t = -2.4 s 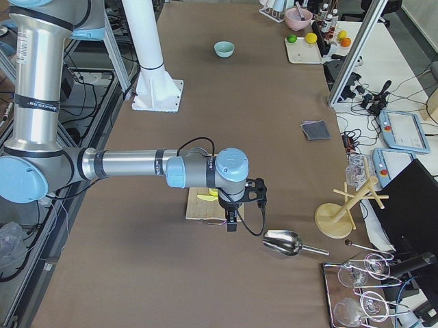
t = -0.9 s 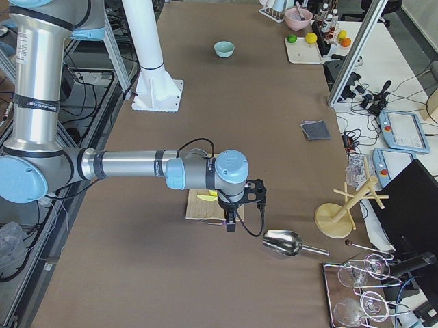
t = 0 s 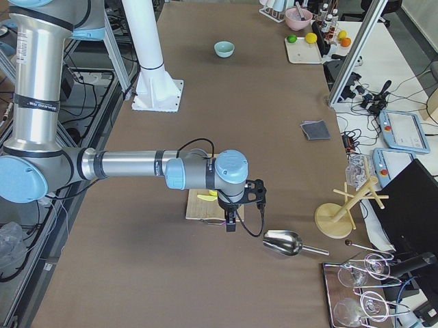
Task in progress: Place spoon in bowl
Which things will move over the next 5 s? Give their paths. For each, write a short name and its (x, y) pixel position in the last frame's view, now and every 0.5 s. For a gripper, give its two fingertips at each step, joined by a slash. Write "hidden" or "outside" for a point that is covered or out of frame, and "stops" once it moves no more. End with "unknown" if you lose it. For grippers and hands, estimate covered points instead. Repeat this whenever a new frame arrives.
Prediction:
light green bowl: (224, 49) (224, 49) (224, 49) (224, 49) (224, 49) (224, 49) (224, 49) (225, 49) (232, 56) (237, 69) (239, 84)
robot's left gripper: outside outside (241, 1)/(238, 6) (237, 19)/(234, 24) (231, 34)/(227, 40) (228, 42)/(224, 47) (226, 47)/(224, 49) (225, 48)/(225, 48) (233, 53)/(233, 53) (235, 67)/(235, 67) (238, 81)/(238, 81)
robot's right gripper: (229, 202)/(230, 226) (231, 200)/(233, 224) (232, 194)/(235, 218) (231, 194)/(235, 217) (230, 197)/(234, 220) (231, 197)/(234, 220) (231, 196)/(234, 219) (232, 195)/(235, 218) (244, 175)/(244, 197) (242, 159)/(242, 178) (236, 151)/(237, 169)

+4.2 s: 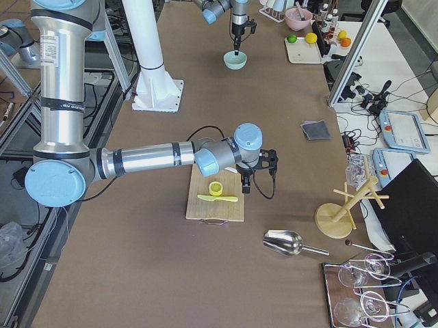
light green bowl: (235, 60) (238, 75) (238, 87) (235, 93) stops
white spoon: (220, 166) (220, 166) (220, 166) (220, 166) (220, 166) (220, 166) (220, 164) (220, 158) (224, 142) (230, 119) (233, 106)
robot's left gripper: (235, 57)/(235, 58) (236, 72)/(236, 73) (237, 84)/(237, 84) (235, 89)/(234, 89) (233, 90)/(233, 91) (234, 89)/(233, 92) (235, 86)/(233, 91) (241, 70)/(240, 75) (246, 46)/(242, 50) (245, 31)/(240, 35) (244, 26)/(239, 30)
robot's right gripper: (245, 168)/(245, 189) (240, 154)/(240, 173) (234, 152)/(234, 169) (232, 153)/(231, 169) (231, 159)/(229, 174) (228, 162)/(227, 175) (227, 167)/(226, 174) (227, 166)/(226, 167) (231, 147)/(231, 149) (238, 117)/(237, 118) (240, 96)/(240, 97)

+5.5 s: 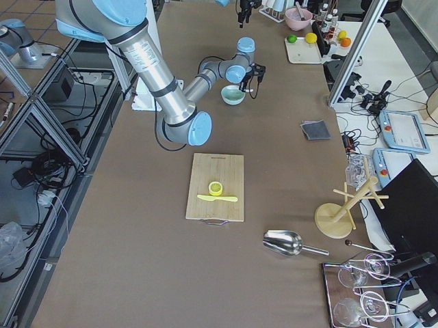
robot's left gripper: (244, 26)/(239, 31) (245, 26)/(239, 31) (246, 21)/(241, 26) (247, 8)/(244, 13) outside/(242, 4) outside/(239, 4) (238, 1)/(235, 5) (238, 0)/(235, 5) outside/(236, 4) stops
robot's right gripper: (244, 91)/(244, 92) (245, 88)/(243, 95) (250, 97)/(247, 111) (256, 132)/(257, 149) (249, 171)/(254, 191) (241, 201)/(248, 224) (241, 203)/(248, 226) (239, 203)/(246, 226) (237, 205)/(243, 229) (234, 206)/(241, 229) (232, 205)/(239, 228)

